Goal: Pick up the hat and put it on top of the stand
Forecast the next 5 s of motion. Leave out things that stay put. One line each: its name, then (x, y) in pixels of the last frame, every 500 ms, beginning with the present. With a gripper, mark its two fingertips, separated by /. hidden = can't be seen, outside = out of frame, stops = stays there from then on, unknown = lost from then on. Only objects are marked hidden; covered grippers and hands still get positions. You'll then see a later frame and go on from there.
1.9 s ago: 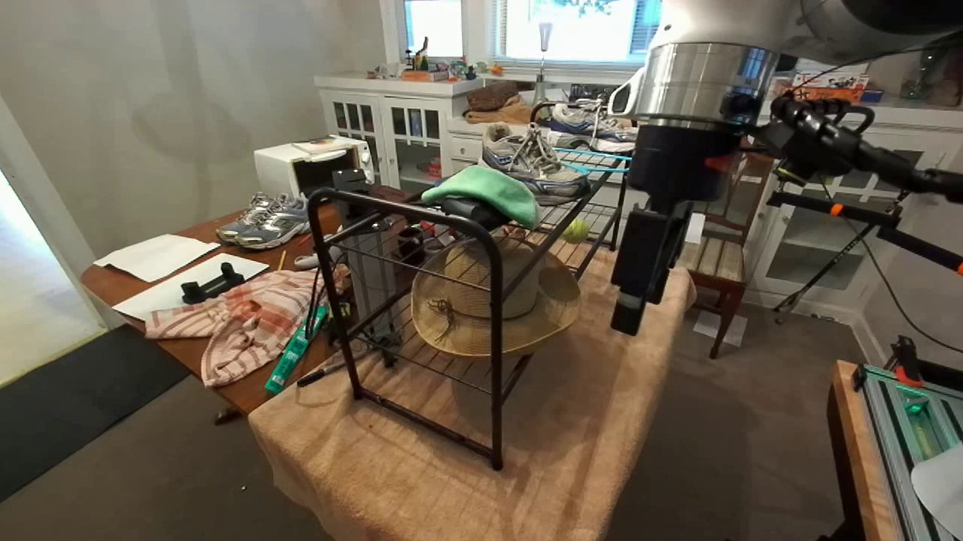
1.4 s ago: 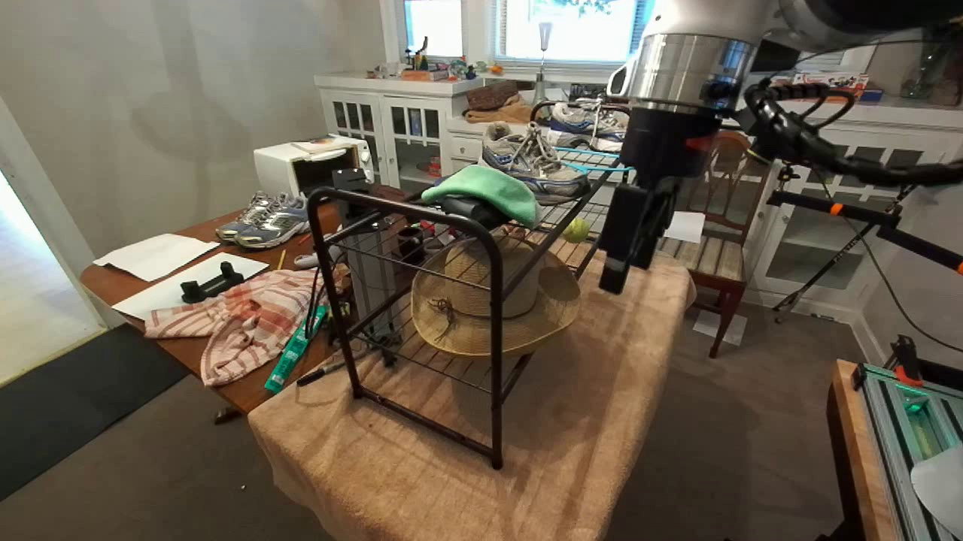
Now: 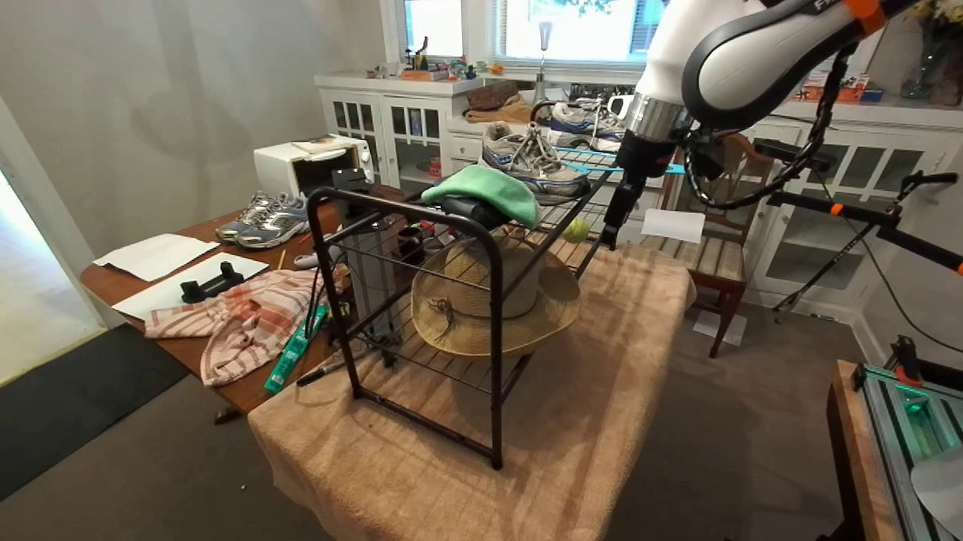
straw hat: (495, 295) (495, 295) (495, 295) (495, 295) (495, 295) (497, 295) (497, 295) (498, 295) (511, 300) (536, 310) (561, 320)
gripper: (618, 223)/(606, 244) (596, 244)/(584, 268) (589, 245)/(575, 268) (583, 261)/(559, 277) (584, 255)/(557, 266) (592, 256)/(566, 267) (579, 264)/(556, 277) (565, 273)/(553, 281) (556, 280)/(555, 280) (576, 304)/(575, 304) (620, 301)/(620, 302)

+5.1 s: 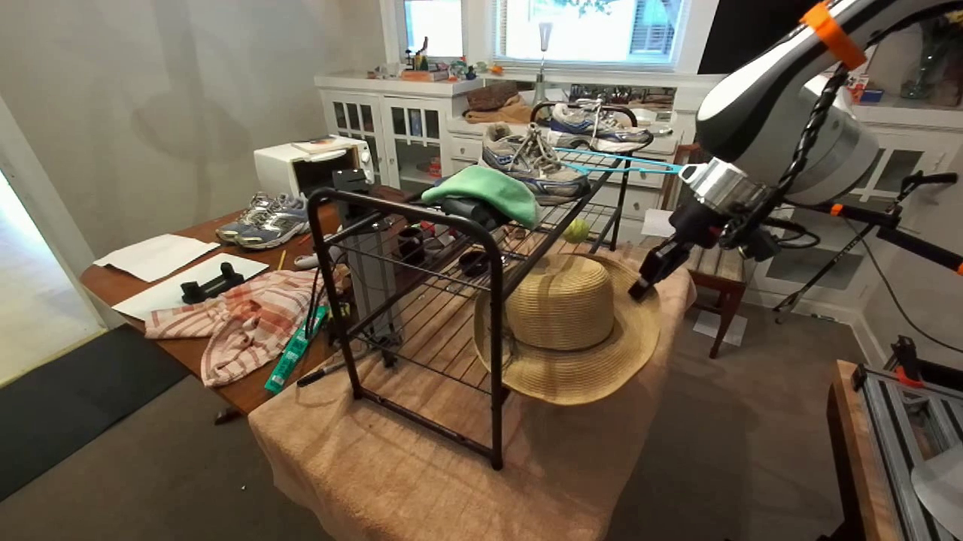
straw hat: (567, 323) (638, 289) (709, 254) (725, 185) (675, 100) (634, 47) (614, 35) (601, 38) (589, 42) (562, 46) (534, 51)
gripper: (634, 298)/(634, 298) (665, 252)/(664, 252) (735, 198)/(735, 198) (742, 95)/(742, 94) outside outside outside outside outside outside outside

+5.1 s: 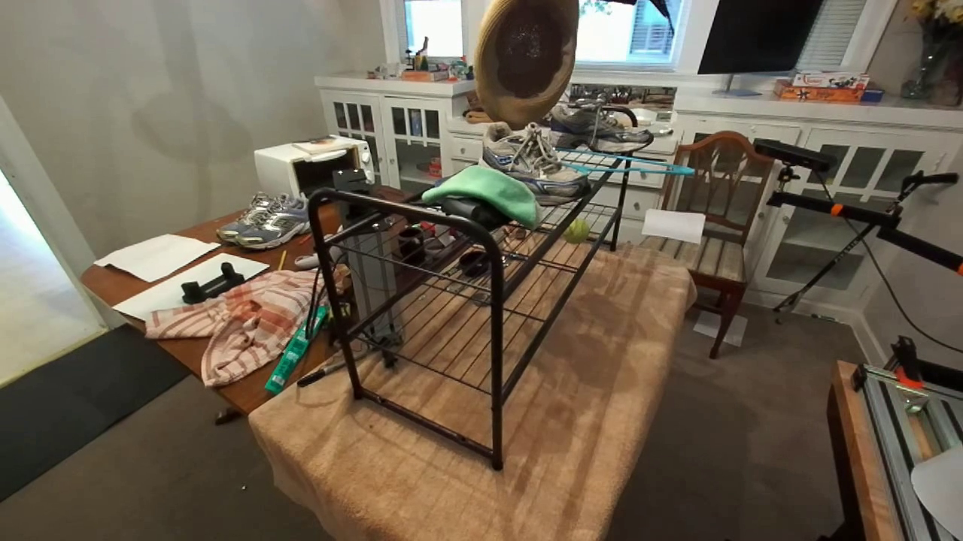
straw hat: (527, 53) (528, 67) (542, 93) (553, 107) (560, 112) (561, 121) (565, 127) (569, 131) (578, 140) stops
gripper: outside outside (538, 35)/(537, 35) (559, 67)/(558, 67) (581, 68)/(580, 68) (601, 95)/(600, 95) (610, 114)/(609, 115) (615, 124)/(613, 125) (616, 67)/(595, 70) (641, 8)/(616, 9) outside

